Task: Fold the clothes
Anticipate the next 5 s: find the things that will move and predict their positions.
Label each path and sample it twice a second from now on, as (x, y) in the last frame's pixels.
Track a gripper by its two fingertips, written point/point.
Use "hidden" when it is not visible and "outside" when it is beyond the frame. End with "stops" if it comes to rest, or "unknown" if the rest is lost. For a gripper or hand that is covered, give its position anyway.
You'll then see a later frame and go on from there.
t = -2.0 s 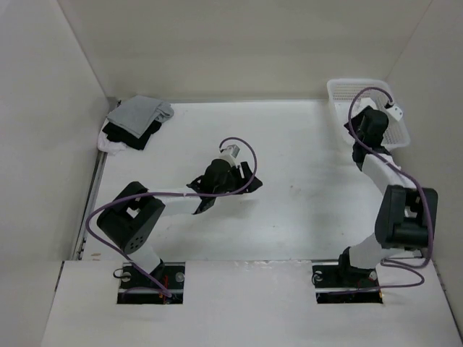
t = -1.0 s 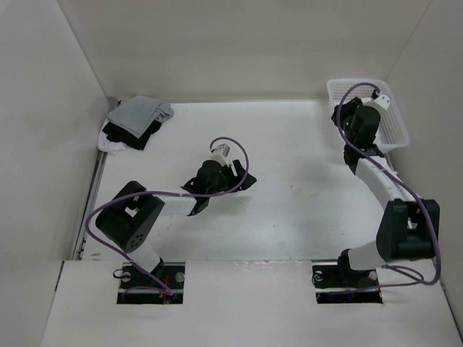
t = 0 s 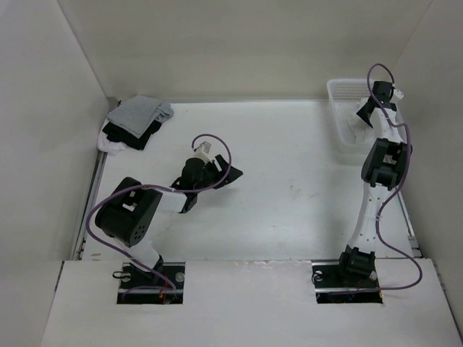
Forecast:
white tank top: (365, 121) (363, 120) (330, 80) (273, 133) (244, 186) (241, 192) (241, 192) (242, 192) (245, 196) (250, 204) (259, 200)
robot's left gripper: (232, 176)/(241, 172) (220, 171)/(229, 166) (227, 174)/(235, 170) (211, 159)/(219, 155) (212, 183)/(219, 181) (210, 194)/(221, 192) (216, 189)/(222, 188) (222, 187)/(224, 186) (213, 171)/(215, 171) (196, 165)/(197, 165) (200, 193)/(204, 190)
robot's right gripper: (364, 118)/(371, 124) (365, 130)/(365, 130) (371, 78)/(371, 78) (292, 104)/(293, 104) (276, 188)/(276, 188) (268, 208)/(275, 209) (236, 200)/(245, 199) (235, 198)/(235, 198) (273, 179)/(273, 179) (299, 164)/(299, 164) (275, 156)/(275, 156)

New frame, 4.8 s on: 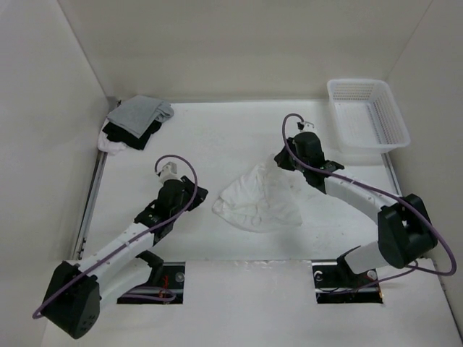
white tank top: (259, 200) (260, 200) (261, 200) (262, 198) (260, 204) (257, 211) (240, 202) (246, 178) (246, 178) (246, 172) (243, 167)
robot's left gripper: (204, 194)/(208, 192) (247, 216)/(258, 217) (257, 212)/(262, 213) (256, 213)/(257, 214) (229, 171)/(231, 172) (193, 155)/(195, 155) (203, 134)/(205, 134) (199, 127)/(201, 126) (206, 195)/(208, 195) (207, 155)/(209, 154) (198, 169)/(199, 168)
robot's right gripper: (275, 157)/(275, 157) (273, 148)/(273, 148) (275, 154)/(275, 154) (277, 149)/(277, 149) (287, 163)/(287, 163) (309, 187)/(309, 187) (281, 149)/(281, 149) (283, 139)/(283, 139) (277, 170)/(277, 170) (270, 187)/(271, 187) (273, 193)/(273, 193)

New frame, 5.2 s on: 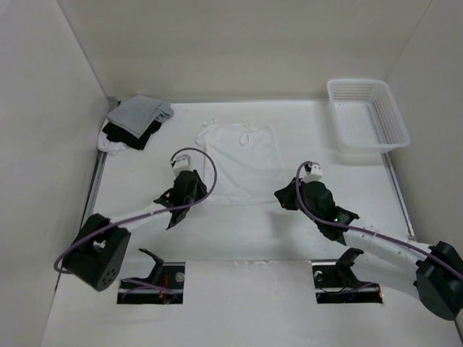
white tank top: (242, 165) (242, 165) (242, 165) (242, 165) (242, 165) (240, 165) (239, 165) (240, 165) (243, 162) (241, 169) (239, 129)
robot's left gripper: (200, 187)/(204, 185) (198, 200)/(204, 197) (199, 202)/(203, 199) (197, 200)/(203, 196) (201, 198)/(204, 197) (194, 193)/(195, 192) (194, 194)/(196, 193) (194, 193)/(196, 193) (180, 138)/(182, 137) (176, 114)/(178, 113) (176, 100)/(177, 98)
robot's right gripper: (275, 192)/(275, 192) (275, 193)/(275, 193) (274, 194)/(274, 194) (273, 197)/(273, 197) (271, 198)/(274, 198) (287, 194)/(293, 196) (284, 198)/(287, 199) (283, 195)/(283, 195) (306, 148)/(306, 148) (306, 114)/(306, 114) (289, 89)/(289, 89)

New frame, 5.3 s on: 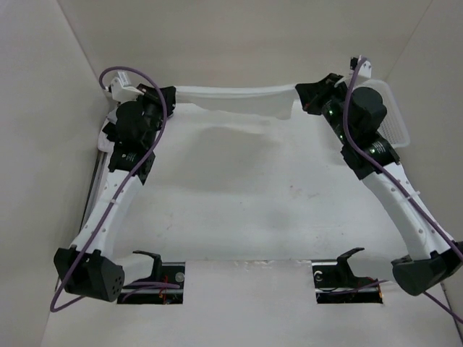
white tank top: (237, 101) (233, 153) (230, 180) (229, 173) (230, 166) (230, 166) (230, 166) (230, 167) (231, 182) (233, 210) (234, 200)
robot's left gripper: (172, 89)/(174, 87) (182, 174)/(184, 173) (180, 199)/(181, 197) (178, 154)/(180, 153) (177, 149)/(185, 142) (182, 184)/(189, 179) (184, 186)/(189, 182) (186, 186)/(188, 185) (185, 175)/(186, 174) (177, 180)/(179, 180) (184, 175)/(186, 173)
robot's right gripper: (298, 84)/(298, 84) (283, 183)/(283, 183) (276, 211)/(276, 211) (275, 154)/(275, 154) (268, 144)/(274, 147) (273, 180)/(276, 181) (270, 184)/(273, 186) (271, 184)/(271, 184) (276, 181)/(276, 181) (286, 191)/(286, 191) (280, 171)/(280, 171)

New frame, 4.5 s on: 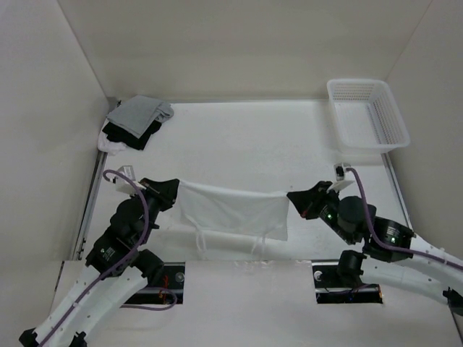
white tank top: (234, 213) (234, 199) (235, 184) (236, 189) (236, 190) (236, 190) (236, 190) (236, 190) (237, 191) (251, 191) (246, 192)
robot's left gripper: (176, 180)/(177, 179) (183, 178)/(185, 177) (187, 161)/(189, 160) (186, 190)/(187, 189) (183, 190)/(188, 186) (201, 182)/(205, 179) (194, 182)/(198, 178) (194, 177)/(199, 172) (197, 178)/(203, 174) (206, 181)/(211, 177) (203, 181)/(208, 177)
robot's right gripper: (288, 192)/(288, 192) (283, 175)/(283, 175) (281, 165)/(281, 165) (281, 192)/(281, 192) (277, 193)/(279, 194) (270, 181)/(270, 181) (281, 183)/(281, 183) (278, 188)/(285, 192) (278, 195)/(278, 195) (292, 178)/(292, 178) (244, 177)/(244, 177)

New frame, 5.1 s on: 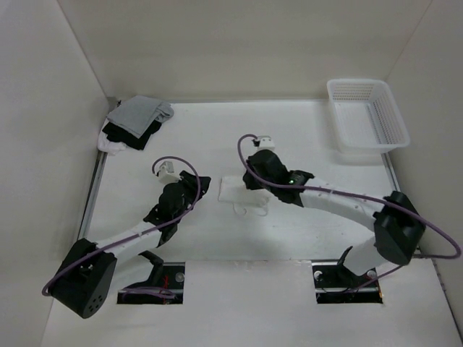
robot's left gripper: (203, 181)/(208, 177) (199, 183)/(204, 178) (233, 179)/(240, 176) (227, 191)/(233, 188) (221, 194)/(229, 189) (201, 193)/(213, 188) (216, 188)/(218, 188) (229, 179)/(232, 179) (226, 176)/(231, 174) (195, 167)/(205, 162) (177, 188)/(190, 180)
robot's right gripper: (244, 177)/(244, 177) (220, 191)/(229, 190) (251, 178)/(251, 178) (255, 183)/(255, 183) (258, 181)/(258, 181) (260, 165)/(267, 167) (265, 184)/(265, 184) (255, 194)/(255, 194) (258, 201)/(258, 201) (258, 184)/(266, 186) (283, 177)/(295, 181)

